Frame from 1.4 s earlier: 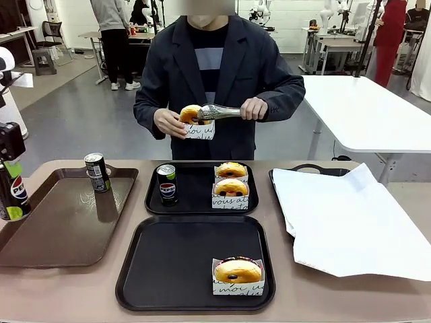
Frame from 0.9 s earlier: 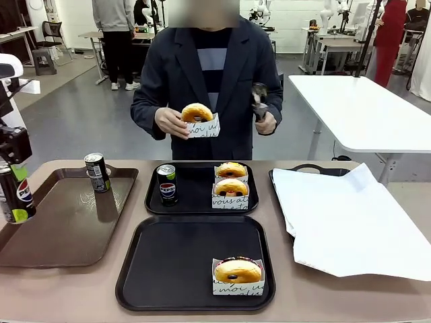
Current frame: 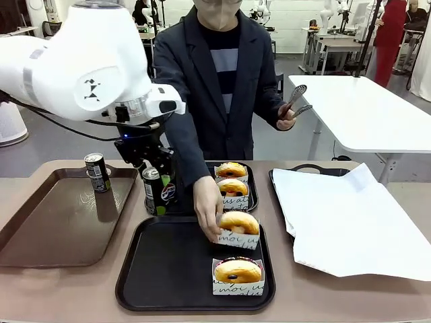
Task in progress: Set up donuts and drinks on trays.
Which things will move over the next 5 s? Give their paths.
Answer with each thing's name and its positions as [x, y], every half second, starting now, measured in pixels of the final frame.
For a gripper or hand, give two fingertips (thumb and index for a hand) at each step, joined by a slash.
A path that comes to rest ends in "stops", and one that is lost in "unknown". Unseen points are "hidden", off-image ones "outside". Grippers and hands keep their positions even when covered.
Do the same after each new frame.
black Pepsi can: [159, 192] [125, 208] [92, 223] [114, 215] [149, 212] [157, 225] [156, 231] stops
metal tongs: [294, 105] [292, 106] [278, 105] [258, 104] [247, 103] [249, 105] [257, 107] [263, 110] stops
hand on the left: [221, 218]/[221, 233] [219, 217]/[218, 236] [191, 164]/[190, 176] outside outside outside outside outside outside outside outside
hand on the right: [290, 112]/[281, 122] [288, 112]/[280, 123] [277, 115]/[267, 123] [260, 117]/[249, 122] [251, 118]/[237, 122] [254, 120]/[240, 124] [261, 122]/[247, 128] [267, 125]/[252, 130] stops
robot's left gripper: [165, 182]/[146, 177] [144, 192]/[126, 185] [95, 215]/[77, 204] [110, 208]/[93, 197] [161, 206]/[144, 196] [166, 219]/[148, 208] [165, 222]/[139, 206] [131, 226]/[104, 206] [98, 230]/[70, 208] [105, 212]/[76, 199] [27, 152]/[13, 171]

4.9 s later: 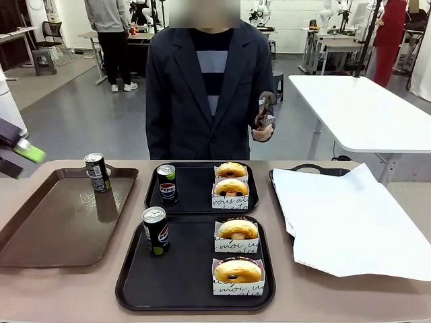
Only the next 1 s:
robot's left gripper: [43, 163]/[25, 177] outside outside

